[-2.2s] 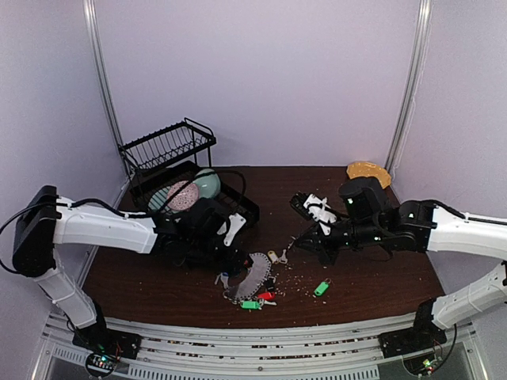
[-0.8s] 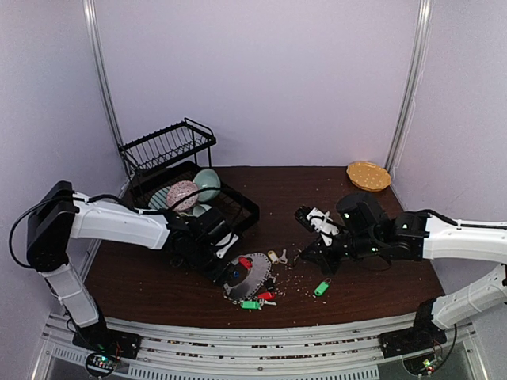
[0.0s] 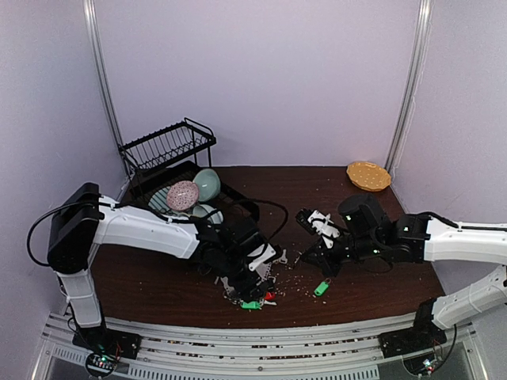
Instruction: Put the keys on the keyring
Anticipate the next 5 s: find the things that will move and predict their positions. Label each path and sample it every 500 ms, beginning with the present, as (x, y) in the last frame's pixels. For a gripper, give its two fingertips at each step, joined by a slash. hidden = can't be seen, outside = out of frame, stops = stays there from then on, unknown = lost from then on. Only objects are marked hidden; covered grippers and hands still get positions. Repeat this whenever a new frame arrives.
crescent metal keyring plate: (249, 276) (249, 276) (249, 276) (249, 275) (251, 275) (252, 274) (251, 274) (251, 274) (250, 276) (246, 284) (238, 287)
key with yellow tag: (277, 256) (277, 256) (277, 256) (277, 256) (277, 256) (277, 256) (277, 256) (277, 256) (277, 256) (275, 263) (271, 272)
robot's left gripper: (245, 272)/(262, 296) (240, 277)/(258, 297) (241, 276)/(258, 294) (238, 271)/(258, 289) (246, 279)/(261, 294) (245, 279)/(255, 289) (242, 264)/(252, 274) (240, 264)/(253, 287) (245, 274)/(259, 299) (241, 281)/(252, 308) (215, 279)/(225, 306)

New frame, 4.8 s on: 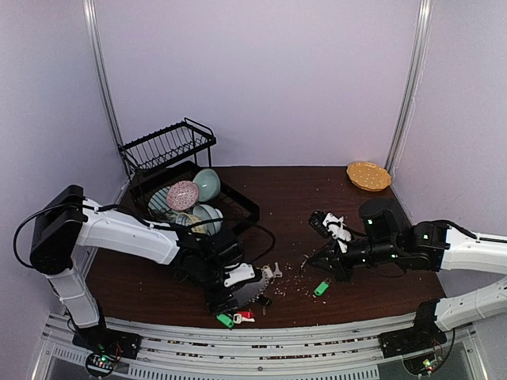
crescent metal keyring plate: (242, 290) (233, 284) (233, 284) (232, 283) (248, 291) (253, 295) (253, 295) (254, 297) stops
key with yellow tag: (273, 271) (270, 273) (270, 273) (270, 273) hidden (269, 280) (269, 280) hidden hidden hidden hidden
robot's left gripper: (224, 285)/(232, 312) (228, 277)/(239, 305) (225, 282)/(237, 303) (226, 286)/(233, 299) (238, 279)/(245, 291) (228, 265)/(242, 281) (233, 288)/(244, 303) (247, 293)/(257, 318) (258, 312)/(269, 340) (255, 313)/(263, 332) (256, 314)/(261, 330)

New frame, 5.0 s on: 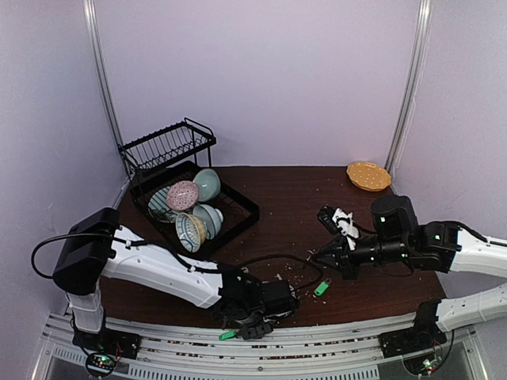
crescent metal keyring plate: (257, 299) (258, 298) (205, 256) (181, 240) (190, 240) (204, 254) (208, 259) stops
robot's left gripper: (256, 314)/(261, 330) (252, 305)/(259, 322) (215, 251)/(228, 266) (182, 241)/(195, 252) (190, 241)/(205, 252) (192, 238)/(213, 253) (193, 219)/(217, 232) (172, 254)/(194, 258) (183, 262)/(198, 262) (190, 262)/(199, 262) (194, 268)/(200, 268)

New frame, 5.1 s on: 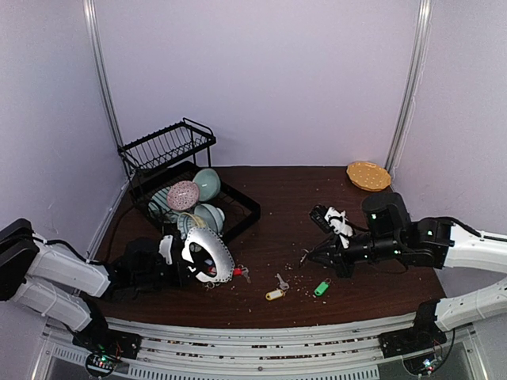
crescent metal keyring plate: (208, 255) (208, 253) (238, 267) (259, 273) (271, 262) (275, 255) (277, 254) (278, 252) (277, 252) (275, 254) (273, 258)
key with black tag: (303, 259) (303, 258) (308, 244) (311, 232) (311, 226) (311, 226) (308, 224) (310, 232) (307, 236) (307, 240) (307, 246)
robot's left gripper: (195, 268)/(200, 268) (199, 266)/(199, 266) (235, 280)/(235, 280) (241, 284)/(241, 284) (254, 265)/(254, 265) (259, 261)/(259, 261) (258, 261)/(258, 261) (258, 258)/(258, 259) (256, 260)/(257, 260) (253, 256)/(254, 256) (251, 263)/(251, 263)
robot's right gripper: (309, 256)/(309, 256) (309, 256)/(309, 256) (316, 234)/(316, 234) (317, 228)/(317, 228) (317, 220)/(317, 220) (317, 216)/(317, 216) (314, 218)/(314, 218) (313, 226)/(313, 226) (310, 229)/(310, 229) (312, 228)/(312, 228) (316, 238)/(316, 238)

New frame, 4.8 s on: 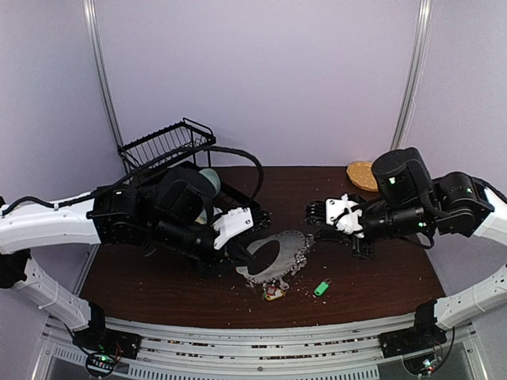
crescent metal keyring plate: (273, 256) (273, 260) (272, 262) (267, 262) stops
key with black tag: (308, 245) (306, 250) (305, 253) (302, 252) (306, 259) (307, 266) (301, 265) stops
robot's left gripper: (251, 262)/(252, 262) (251, 264)/(251, 265) (250, 266)/(250, 266) (248, 266)/(248, 266) (239, 265)/(239, 265) (239, 265)/(239, 266) (245, 273)/(245, 274) (246, 271)/(246, 271) stops
robot's right gripper: (316, 237)/(316, 237) (311, 244)/(311, 244) (311, 248)/(311, 248) (309, 248)/(309, 248) (312, 249)/(312, 249) (308, 260)/(308, 260) (304, 251)/(304, 251) stops

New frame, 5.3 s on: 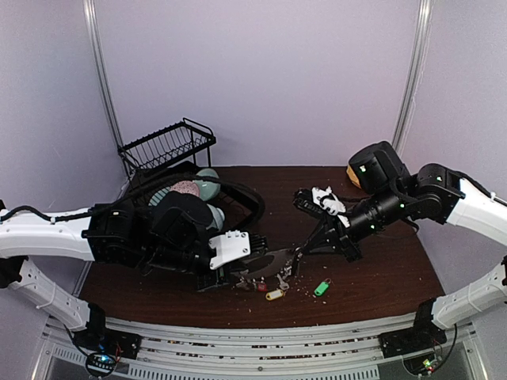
crescent metal keyring plate: (263, 264) (262, 260) (261, 257) (261, 257) (262, 262) (264, 266) (265, 268) (265, 263) (267, 256) (269, 249) (270, 242)
key with black tag: (296, 264) (297, 260) (296, 257) (293, 257) (294, 265) (295, 273) (296, 278) (297, 272) (300, 263) (303, 253) (303, 246)
robot's left gripper: (245, 268)/(245, 269) (244, 265)/(244, 266) (243, 264)/(243, 264) (243, 264)/(243, 264) (246, 266)/(246, 266) (246, 268)/(246, 268) (247, 270)/(247, 270) (248, 266)/(248, 266) (249, 265)/(249, 265) (254, 253)/(254, 253) (254, 247)/(254, 248)
robot's right gripper: (303, 250)/(303, 250) (302, 243)/(302, 243) (301, 241)/(301, 241) (298, 245)/(298, 245) (301, 251)/(301, 251) (303, 260)/(303, 260) (303, 266)/(303, 266) (303, 257)/(303, 253) (309, 253)/(312, 227) (309, 238)/(311, 228) (308, 234)/(310, 228)

